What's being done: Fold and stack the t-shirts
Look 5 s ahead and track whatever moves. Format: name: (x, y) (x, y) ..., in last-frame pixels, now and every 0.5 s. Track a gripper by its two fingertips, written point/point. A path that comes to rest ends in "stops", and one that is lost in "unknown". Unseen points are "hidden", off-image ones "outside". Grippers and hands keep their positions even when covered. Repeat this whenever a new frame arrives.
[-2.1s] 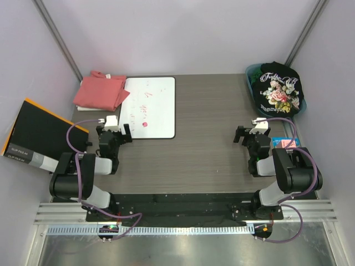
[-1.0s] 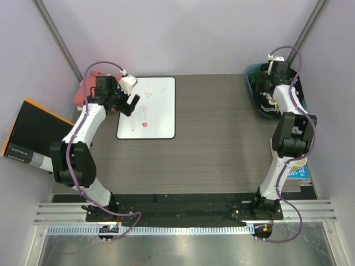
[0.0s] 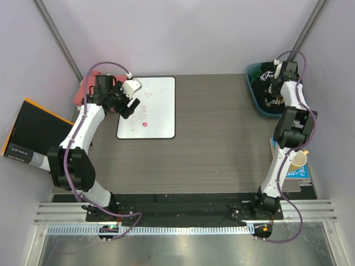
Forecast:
black floral t-shirt: (276, 88) (265, 65) (218, 57) (202, 125) (202, 125) (202, 125) (200, 120) (195, 105) (181, 102) (177, 100) (176, 102)
green t-shirt: (272, 88) (266, 79) (217, 86) (200, 141) (200, 141) (200, 141) (200, 141) (200, 141) (198, 140) (197, 138) (197, 137)
robot's left gripper: (123, 100)/(134, 112) (129, 98)/(139, 109) (136, 95)/(147, 108) (139, 94)/(149, 109) (163, 118)/(165, 134) (174, 112)/(176, 129) (178, 122)/(178, 122) (163, 60)/(164, 61) (144, 55)/(144, 56) (138, 58)/(138, 58) (140, 65)/(141, 66)
robot's right gripper: (274, 95)/(276, 95) (259, 58)/(261, 57) (245, 37)/(266, 24) (234, 95)/(248, 81) (233, 102)/(245, 88) (233, 101)/(245, 87) (232, 101)/(245, 87) (227, 121)/(235, 107) (216, 134)/(219, 119) (205, 140)/(207, 126) (195, 136)/(198, 126)

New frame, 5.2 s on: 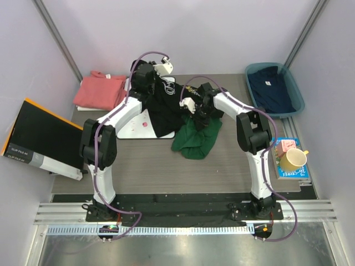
green t-shirt: (197, 137) (206, 122) (238, 94) (273, 62) (282, 62) (295, 62) (291, 71) (275, 84) stops
robot's left gripper: (140, 65)/(140, 66) (140, 68)/(140, 69) (141, 69)/(141, 69) (141, 69)/(141, 69) (141, 69)/(141, 69) (141, 68)/(141, 68) (142, 68)/(142, 69) (142, 73)/(142, 73) (140, 73)/(141, 73) (140, 74)/(140, 75) (141, 76)/(141, 76)
robot's right gripper: (197, 130)/(197, 130) (210, 108)/(210, 108) (267, 57)/(267, 57) (305, 27)/(305, 27) (318, 34)/(318, 34) (327, 32)/(327, 32) (284, 66)/(294, 55) (245, 78)/(259, 63) (209, 125)/(212, 109) (198, 127)/(199, 112) (197, 114)/(197, 114)

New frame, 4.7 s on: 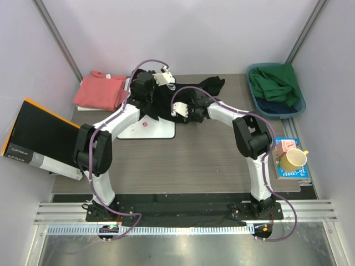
black floral t-shirt: (177, 99) (181, 100) (191, 101) (195, 115) (196, 115) (196, 115) (196, 115) (197, 113) (209, 107) (224, 102) (226, 101)
robot's left gripper: (140, 75)/(140, 75) (143, 85)/(144, 86) (176, 95)/(176, 95) (185, 86)/(191, 100) (132, 79)/(148, 90) (126, 82)/(141, 91) (127, 84)/(143, 94) (128, 86)/(143, 95) (130, 87)/(145, 97) (163, 92)/(171, 108) (187, 101)/(193, 117)
robot's right gripper: (193, 120)/(193, 118) (217, 96)/(217, 96) (250, 64)/(253, 59) (250, 69)/(262, 58) (197, 118)/(201, 102) (186, 150)/(186, 136) (185, 160)/(184, 146) (186, 145)/(186, 145) (223, 94)/(223, 94) (253, 74)/(253, 74) (258, 74)/(258, 74)

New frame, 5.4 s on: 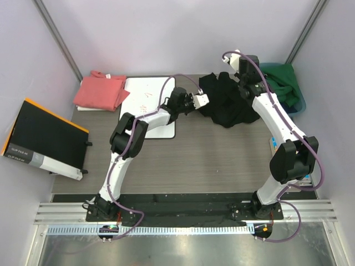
black floral t-shirt: (228, 101) (219, 98) (208, 94) (191, 103) (188, 114) stops
robot's left gripper: (196, 104)/(196, 104) (197, 105)/(197, 105) (176, 70)/(176, 70) (162, 88)/(162, 88) (162, 117)/(162, 117) (158, 84)/(163, 100) (178, 98)/(181, 115) (179, 124)/(183, 138) (178, 131)/(184, 144) (177, 138)/(183, 149) (180, 139)/(184, 148)
robot's right gripper: (260, 75)/(260, 75) (265, 73)/(265, 73) (268, 64)/(268, 64) (260, 57)/(260, 57) (238, 76)/(238, 76) (241, 75)/(241, 75) (240, 83)/(240, 83) (238, 85)/(238, 85) stops

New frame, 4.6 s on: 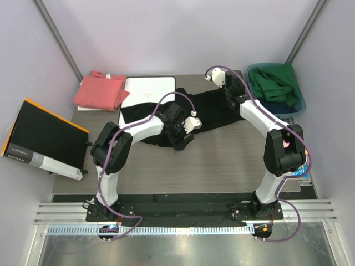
black floral t-shirt: (186, 115) (186, 115) (186, 115) (185, 112) (185, 102) (183, 70) (192, 85) (191, 101) (186, 106) (189, 34) (193, 87)
robot's left gripper: (179, 138)/(184, 149) (180, 139)/(184, 146) (183, 142)/(183, 142) (162, 103)/(162, 103) (136, 66)/(136, 66) (119, 32)/(119, 32) (122, 57)/(122, 57) (99, 43)/(99, 43) (117, 53)/(117, 53) (95, 3)/(95, 3) (120, 97)/(120, 97)
robot's right gripper: (237, 86)/(237, 86) (237, 86)/(237, 86) (238, 86)/(238, 86) (237, 87)/(237, 87) (249, 59)/(249, 59) (258, 23)/(258, 23) (253, 46)/(253, 46) (292, 38)/(292, 38) (260, 39)/(260, 39) outside (254, 87)/(254, 87)

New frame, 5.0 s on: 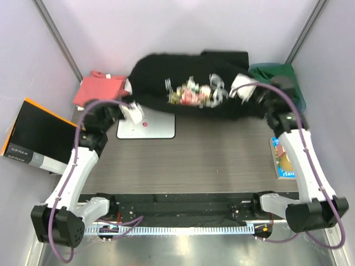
black floral t-shirt: (193, 85) (191, 124) (191, 126) (191, 123) stops
robot's left gripper: (121, 97)/(121, 97) (126, 145)/(126, 146) (127, 159)/(127, 159) (128, 143)/(128, 143) (125, 140)/(125, 140) (124, 135)/(124, 140) (119, 123)/(120, 136) (120, 116)/(122, 128) (119, 114)/(121, 126) stops
robot's right gripper: (254, 88)/(254, 88) (250, 149)/(250, 149) (251, 152)/(251, 152) (248, 131)/(248, 131) (247, 123)/(247, 123) (245, 120)/(246, 116) (245, 117)/(250, 108) (226, 135)/(227, 126) (223, 148)/(224, 139) (223, 147)/(224, 140) (225, 142)/(225, 142)

